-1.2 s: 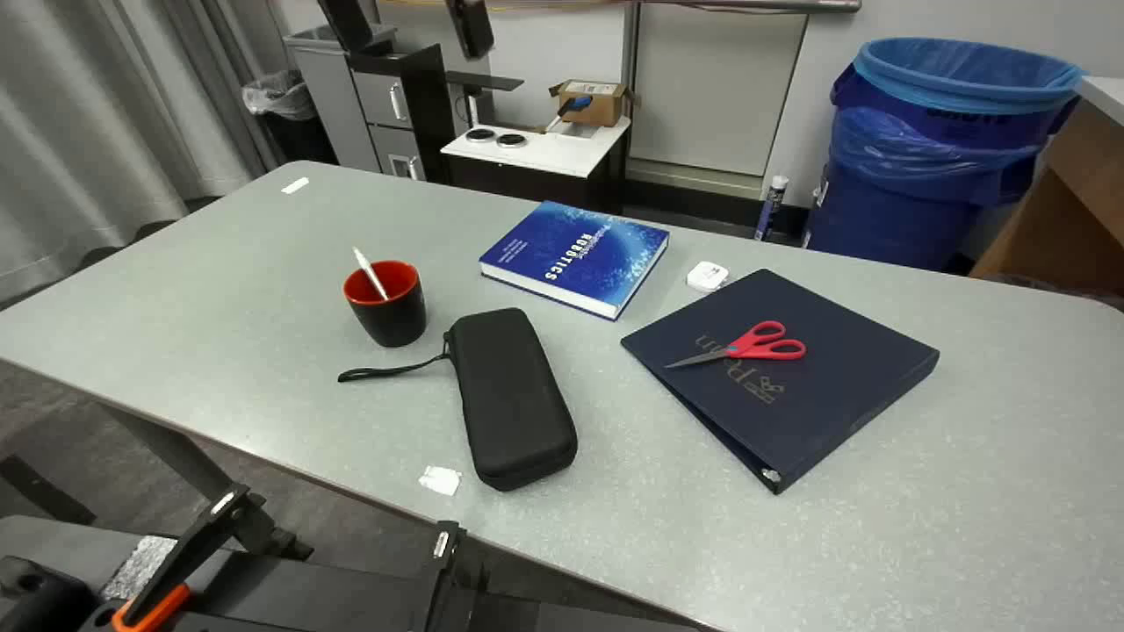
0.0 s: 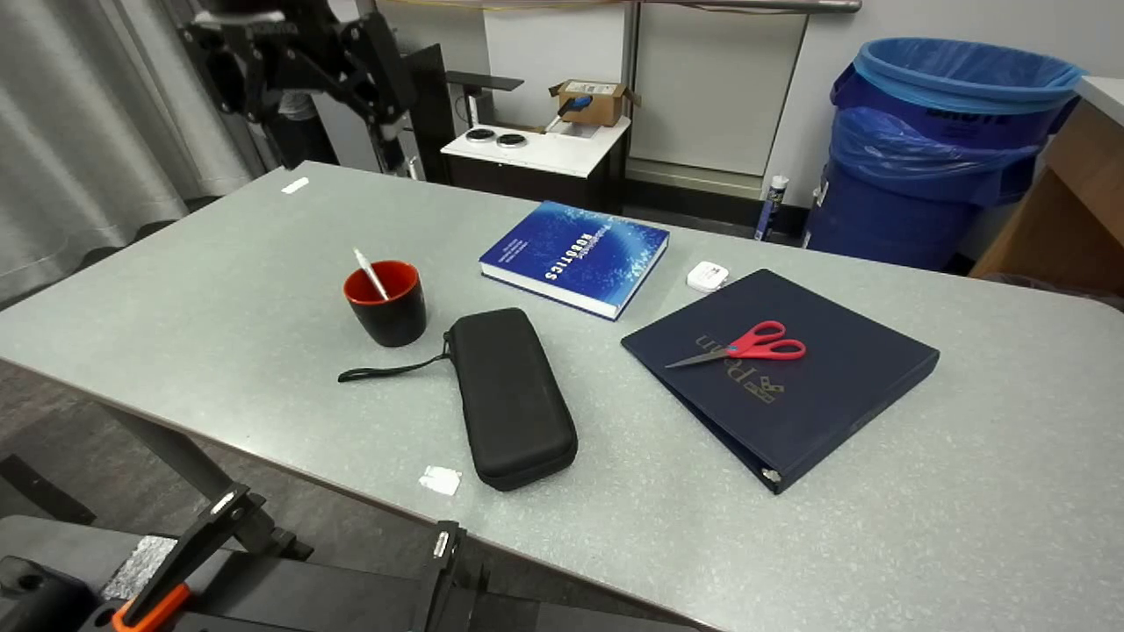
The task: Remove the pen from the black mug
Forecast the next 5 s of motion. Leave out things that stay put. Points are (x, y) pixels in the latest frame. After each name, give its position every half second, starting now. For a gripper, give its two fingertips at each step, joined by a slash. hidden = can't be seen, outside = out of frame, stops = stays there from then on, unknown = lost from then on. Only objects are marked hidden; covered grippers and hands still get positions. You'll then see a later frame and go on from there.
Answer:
white pen: (378, 288) (378, 288) (378, 288) (378, 288) (378, 288) (378, 288) (376, 288) (366, 267) (346, 186) (416, 205) (446, 249)
gripper: (394, 163)/(303, 162) (384, 204)/(303, 204) (391, 211)/(313, 212) (385, 236)/(319, 239) (385, 247)/(324, 251) (381, 255)/(340, 257) (367, 252)/(359, 253) (369, 241)/(363, 241) (336, 131)/(329, 130) (408, 158)/(402, 157) (458, 216)/(452, 216)

